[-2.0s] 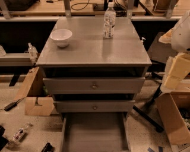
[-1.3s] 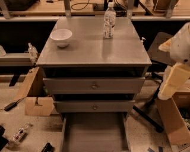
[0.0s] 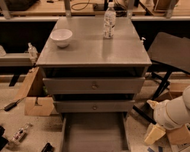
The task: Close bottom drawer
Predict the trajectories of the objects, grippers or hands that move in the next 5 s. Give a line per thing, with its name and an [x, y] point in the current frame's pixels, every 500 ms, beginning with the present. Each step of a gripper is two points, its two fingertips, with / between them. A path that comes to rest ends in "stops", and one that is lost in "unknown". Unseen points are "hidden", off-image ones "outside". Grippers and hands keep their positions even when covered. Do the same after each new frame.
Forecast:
robot gripper with yellow fingers: [147, 101]/[146, 143] [143, 109]/[140, 149] [139, 124]/[133, 151] [133, 140]/[128, 151] [129, 151]/[127, 151] [127, 151]/[125, 151] [125, 151]/[124, 151] [123, 151]/[123, 151] [121, 151]/[121, 151] [120, 151]/[120, 151] [119, 151]/[119, 151]

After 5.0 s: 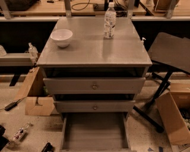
gray wooden drawer: [95, 133] [95, 133] [95, 132] [95, 130] [94, 129] [94, 128] [94, 126] [95, 126] [94, 124] [95, 123] [95, 122]
robot gripper with yellow fingers: [119, 151]/[119, 151] [118, 151]/[118, 151] [117, 151]/[117, 151] [116, 151]/[116, 151] [115, 148]/[115, 150] [114, 147]/[114, 149] [112, 145]/[113, 146] [111, 141]/[112, 143] [111, 139]/[111, 141] [110, 135]/[111, 137] [110, 133]/[110, 135]

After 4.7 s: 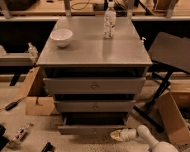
gray wooden drawer: [95, 122] [95, 121] [94, 121] [95, 120] [94, 119] [94, 118] stops
robot gripper with yellow fingers: [110, 134]/[110, 136] [110, 133]/[110, 135] [110, 132]/[110, 134] [110, 129]/[111, 131] [110, 128]/[111, 130] [110, 126]/[110, 128] [110, 124]/[110, 126] [110, 125]/[110, 126] [109, 126]/[110, 127] [110, 123]/[109, 135] [110, 123]/[110, 138]

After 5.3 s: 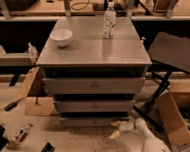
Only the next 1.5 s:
robot gripper with yellow fingers: [110, 123]/[110, 138] [109, 123]/[109, 133] [108, 123]/[108, 128] [107, 123]/[108, 125]

